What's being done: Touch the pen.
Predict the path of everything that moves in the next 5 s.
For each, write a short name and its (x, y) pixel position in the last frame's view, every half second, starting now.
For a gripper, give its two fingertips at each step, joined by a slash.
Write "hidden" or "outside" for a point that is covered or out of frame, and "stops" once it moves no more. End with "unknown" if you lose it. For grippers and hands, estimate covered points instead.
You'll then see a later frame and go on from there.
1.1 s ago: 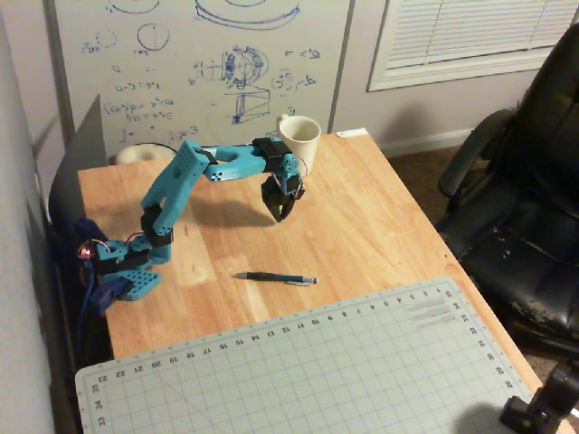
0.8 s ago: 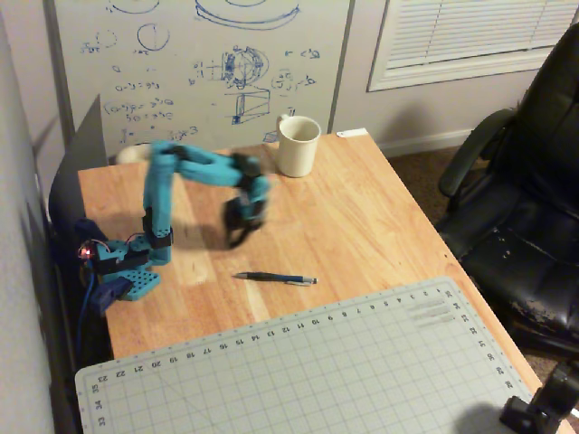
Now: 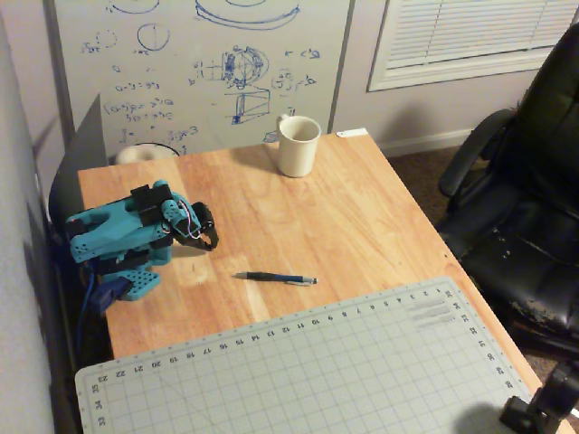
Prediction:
black robot gripper: (211, 250)/(214, 248) (211, 250)/(214, 248) (211, 250)/(214, 248) (211, 250)/(214, 248) (212, 246)/(215, 244) (212, 242)/(216, 240) (227, 216)/(232, 214) (270, 225)/(275, 224) (280, 253)/(286, 252) (284, 273)/(290, 272) (284, 277)/(289, 276)

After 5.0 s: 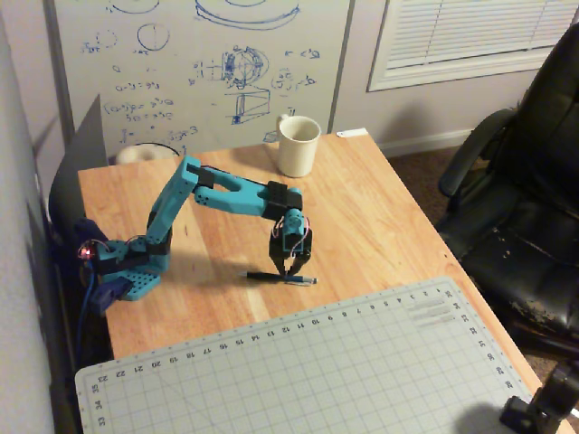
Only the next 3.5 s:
blue and black pen: (275, 278) (276, 268) stops
black robot gripper: (284, 277)/(289, 276) (284, 277)/(290, 276) (289, 268)/(295, 267) stops

